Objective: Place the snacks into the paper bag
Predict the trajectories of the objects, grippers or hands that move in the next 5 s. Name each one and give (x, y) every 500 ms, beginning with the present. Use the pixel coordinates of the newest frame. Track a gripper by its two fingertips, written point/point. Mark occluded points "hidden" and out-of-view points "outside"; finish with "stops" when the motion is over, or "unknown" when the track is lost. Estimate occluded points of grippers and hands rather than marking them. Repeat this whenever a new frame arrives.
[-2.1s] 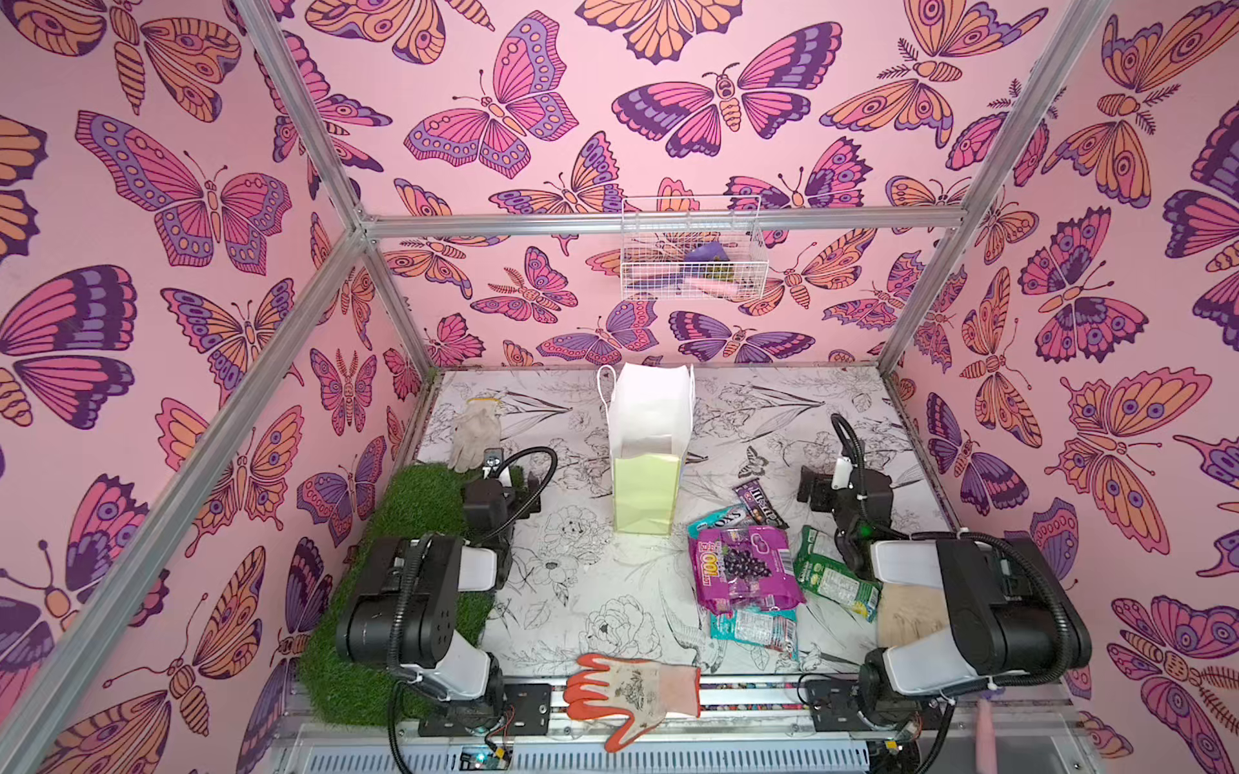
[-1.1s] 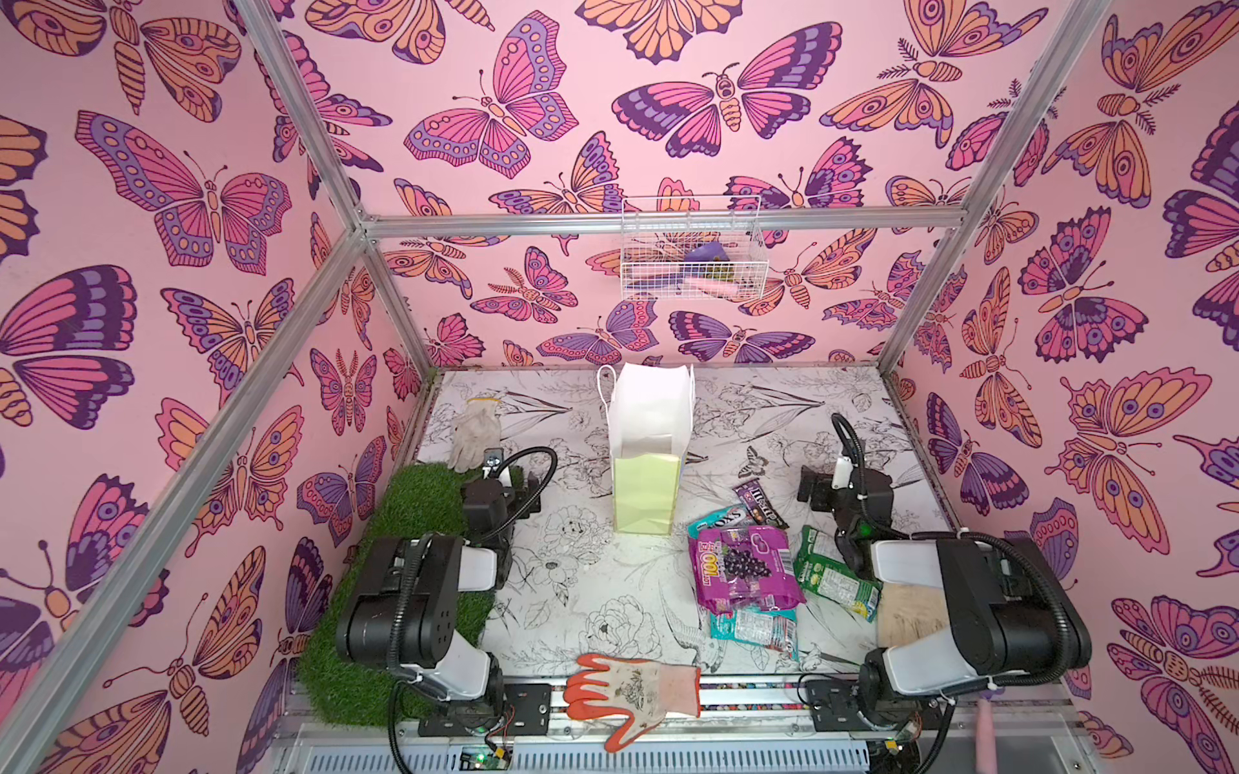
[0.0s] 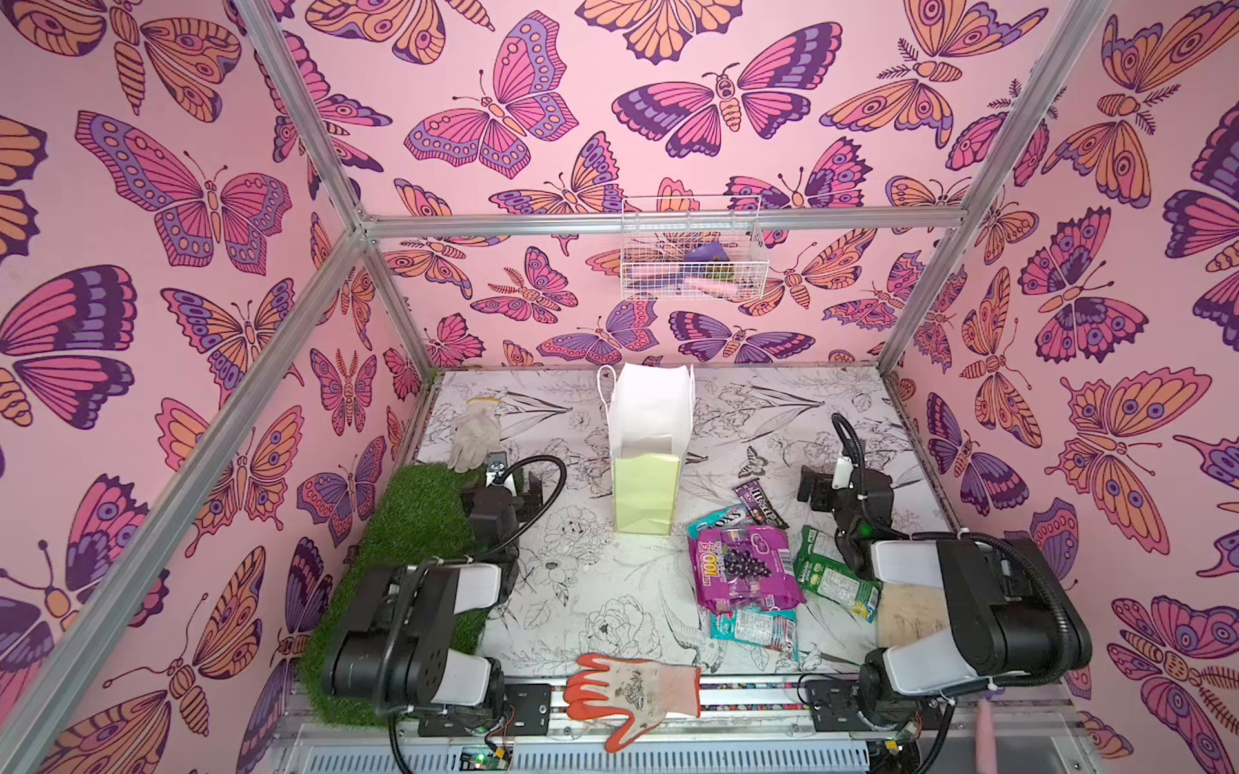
robot's left gripper: (480, 479)/(529, 475) (467, 463)/(517, 450) (491, 464)/(542, 455) (524, 465)/(575, 464) (548, 478)/(597, 481) (559, 482)/(608, 488) (563, 485)/(611, 491) stops
robot's right gripper: (806, 466)/(854, 470) (847, 436)/(890, 460) (823, 445)/(861, 469) (791, 474)/(831, 491) (777, 502)/(818, 514) (765, 517)/(805, 526) (753, 538)/(798, 543) (749, 550)/(793, 555) (744, 554)/(782, 559) (743, 557)/(776, 561) (752, 556)/(769, 558)

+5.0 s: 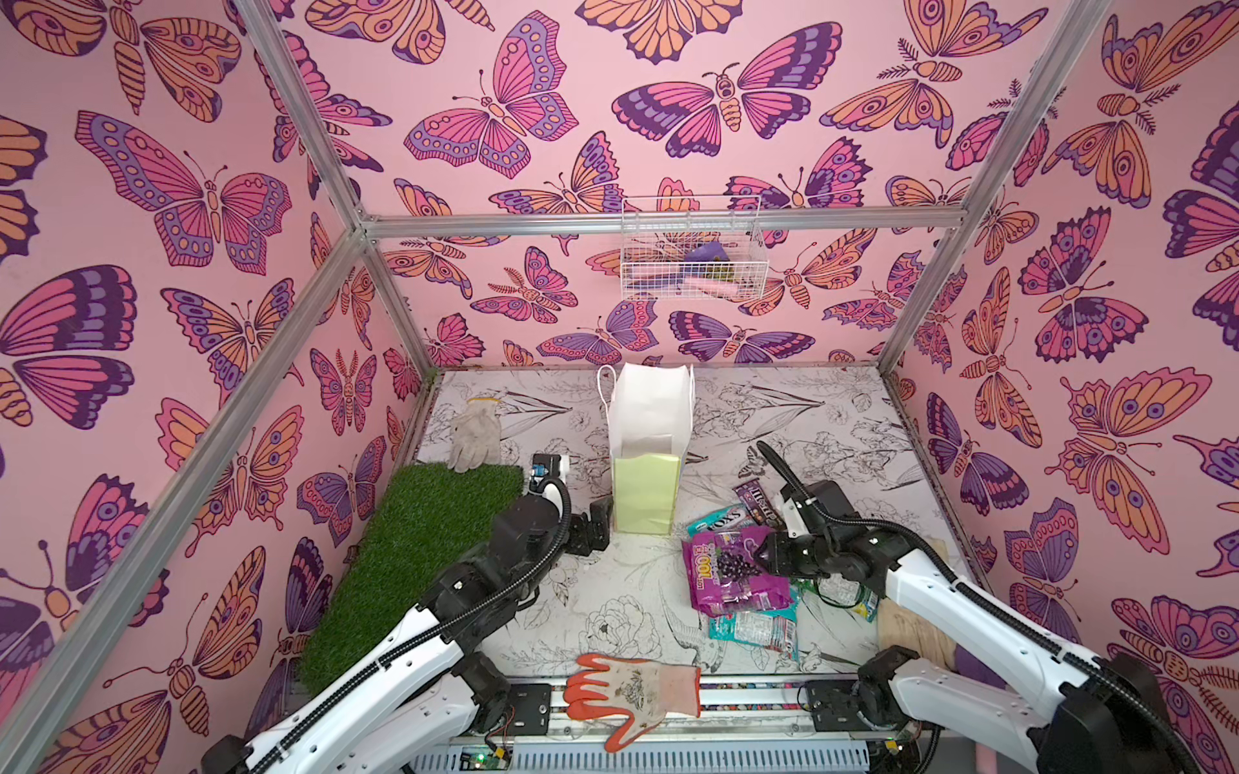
purple snack pouch: (738, 569) (740, 569) (745, 563) (757, 551) (780, 536) (784, 511) (792, 465) (790, 421) (771, 396) (743, 381) (702, 371)
robot's right gripper: (752, 556)/(769, 558) (765, 557)/(765, 557) (773, 552)/(773, 552) (785, 543)/(785, 543) (800, 525)/(800, 525) (810, 501)/(810, 501) (825, 453)/(825, 453) (831, 403)/(831, 403) (813, 377)/(813, 377) (786, 355)/(786, 355) (743, 342)/(743, 342)

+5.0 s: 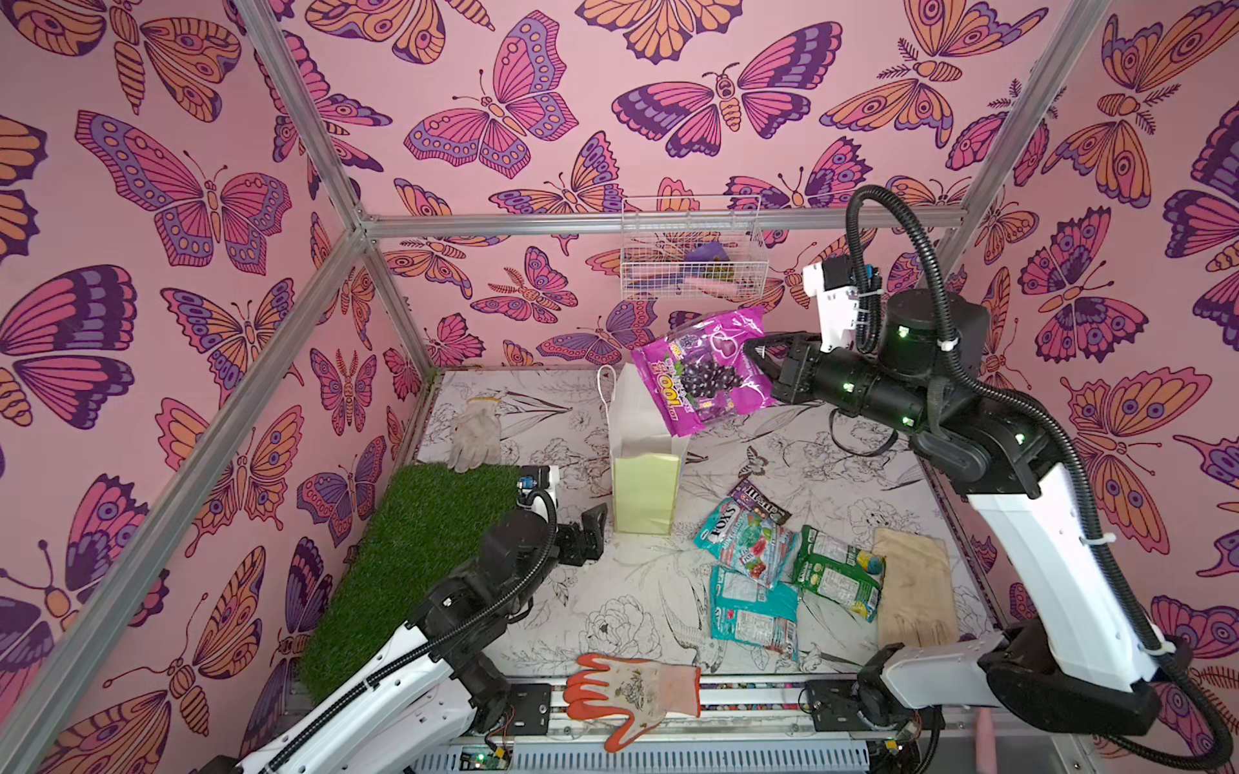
purple snack pouch: (705, 372) (670, 364) (660, 364) (659, 369) (653, 379) (654, 389) (653, 394) (647, 411) (645, 417) stops
robot's right gripper: (746, 341)/(746, 341) (700, 335)/(700, 335) (684, 335)/(684, 335) (681, 343)/(681, 343) (670, 352)/(670, 352) (671, 366)/(671, 366) (672, 369)/(672, 369) (664, 372)/(664, 372) (656, 386)/(656, 386) (661, 391)/(661, 391) (655, 400)/(655, 400)

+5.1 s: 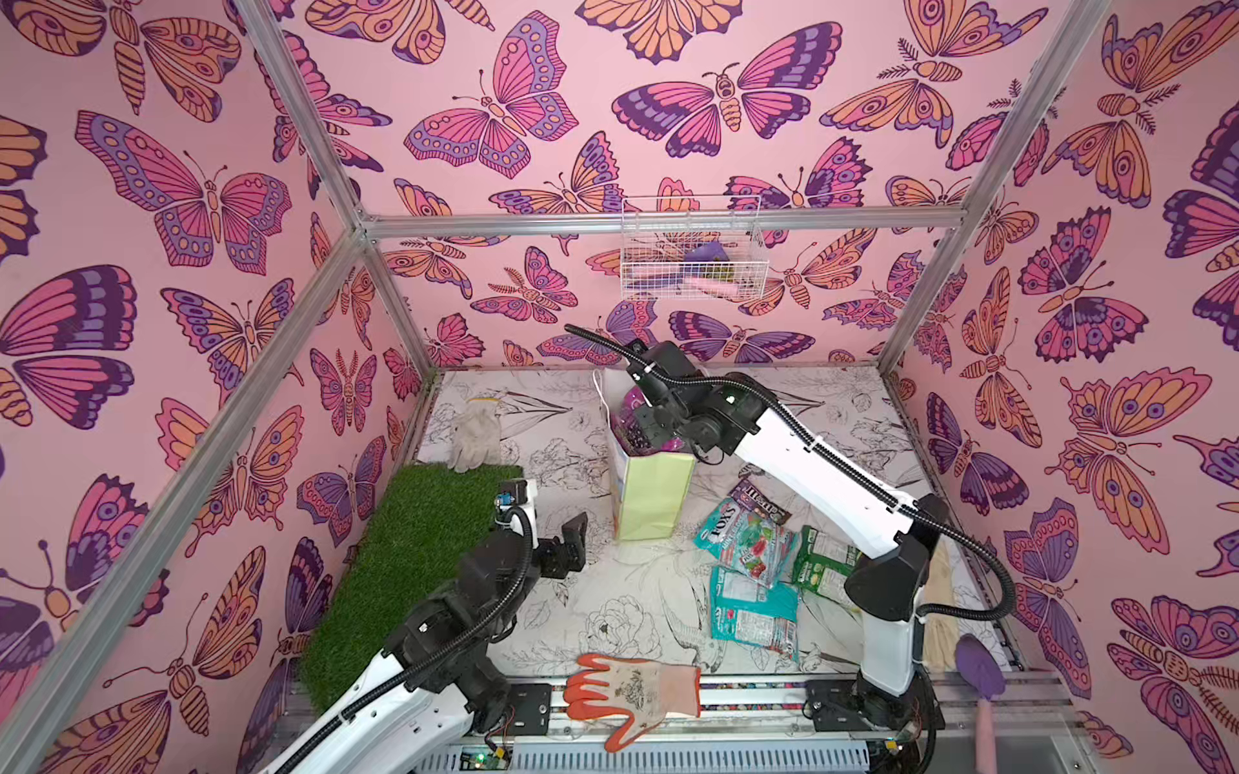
purple snack pouch: (648, 422) (648, 424) (648, 426) (647, 428) (647, 437) (648, 457) stops
robot's right gripper: (655, 401)/(655, 401) (653, 406)/(653, 406) (651, 409)/(651, 409) (647, 414)/(647, 414) (646, 415)/(646, 415) (642, 412)/(645, 411) (636, 414)/(652, 406) (638, 401)/(670, 387) (661, 394)/(697, 378) (689, 408)/(733, 390) (722, 423)/(773, 407)

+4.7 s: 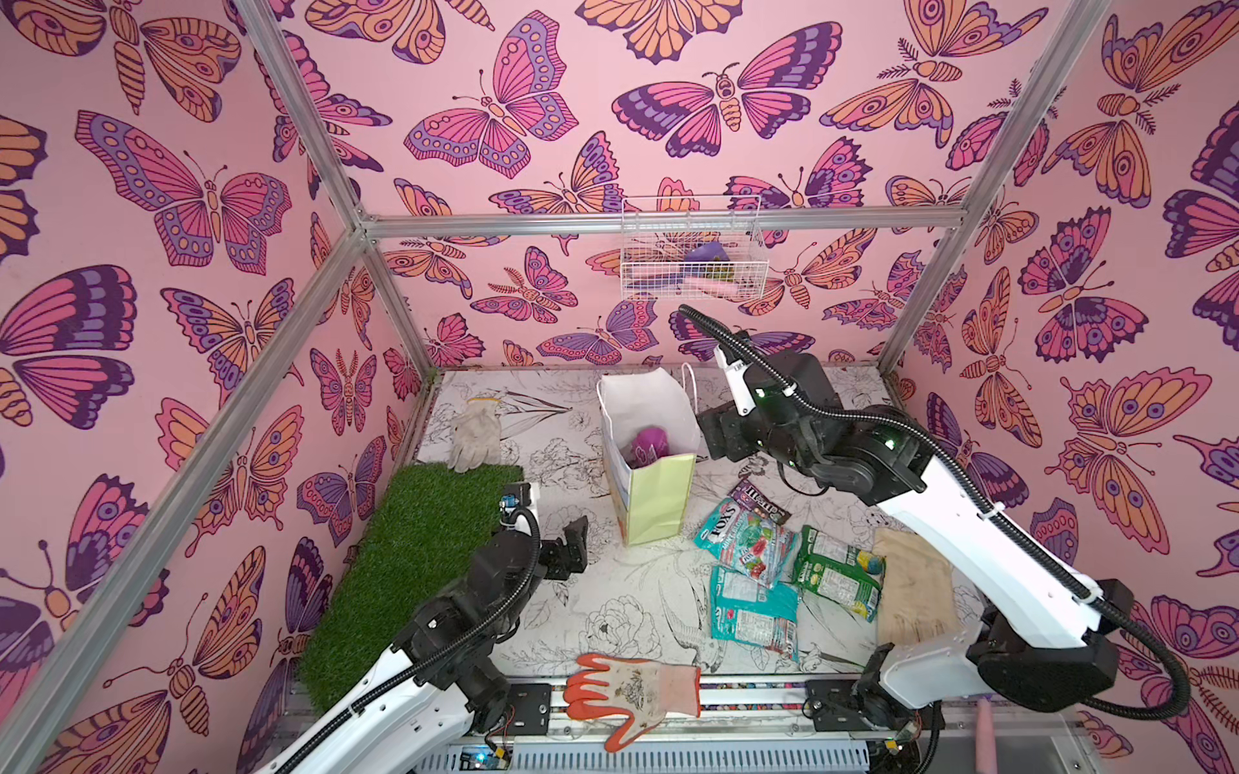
robot's right gripper: (696, 414)/(746, 394) (732, 437)/(782, 423) (745, 474)/(795, 463) (742, 497)/(794, 486) (747, 510)/(800, 503) (765, 517)/(818, 521) (766, 526)/(816, 540) (769, 527)/(810, 545) (767, 531)/(804, 552) (763, 531)/(797, 553) (758, 533)/(789, 555)

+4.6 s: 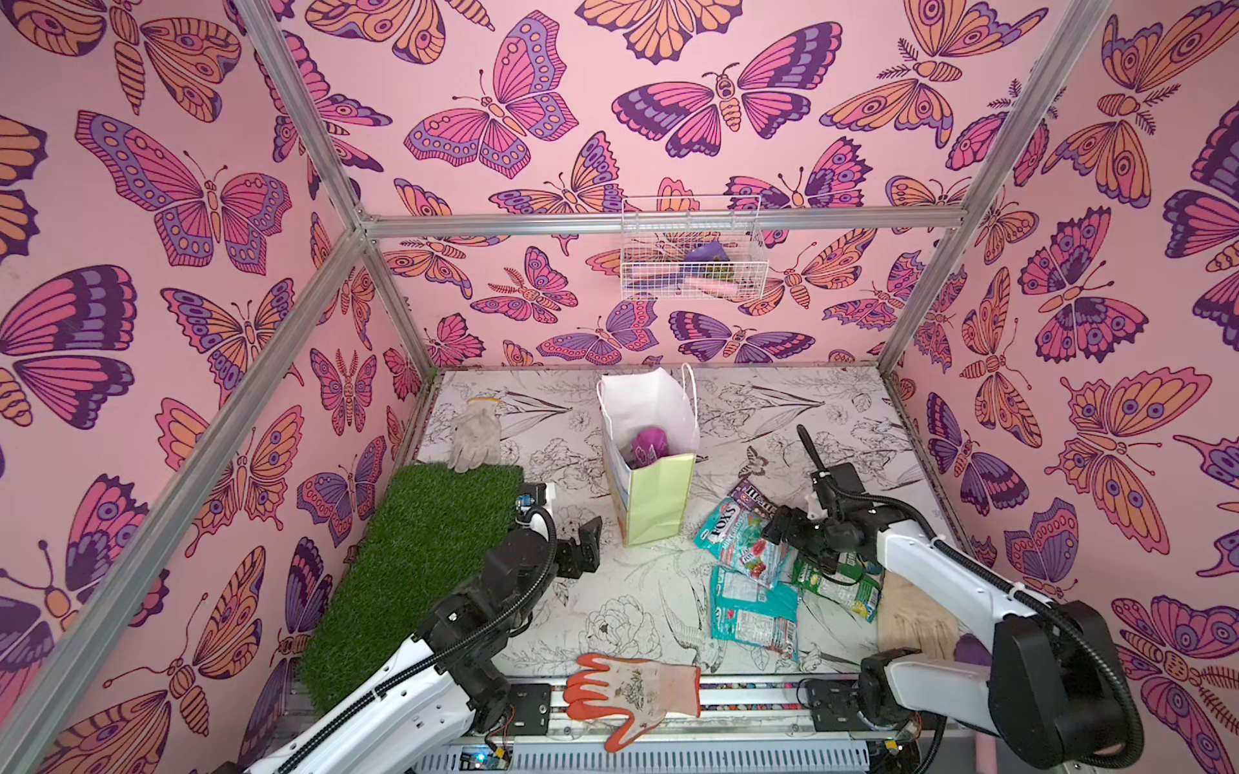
teal and red candy pouch: (745, 540) (744, 540) (743, 540) (742, 539) (741, 538) (743, 538) (750, 535) (761, 522) (767, 490) (772, 457) (772, 433)
robot's left gripper: (552, 516)/(600, 519) (552, 516)/(599, 519) (552, 516)/(599, 519) (552, 517)/(599, 520) (554, 518)/(601, 522) (573, 520)/(617, 531) (587, 523)/(629, 540) (593, 527)/(634, 546) (597, 530)/(636, 550) (607, 539)/(645, 561) (614, 545)/(652, 568)
robot's right gripper: (761, 531)/(795, 553) (757, 533)/(787, 554) (753, 535)/(780, 556) (753, 535)/(774, 553) (760, 536)/(768, 543) (764, 536)/(769, 540) (767, 531)/(772, 535) (775, 509)/(780, 513) (785, 482)/(790, 484) (795, 442)/(799, 445) (798, 417)/(802, 419)

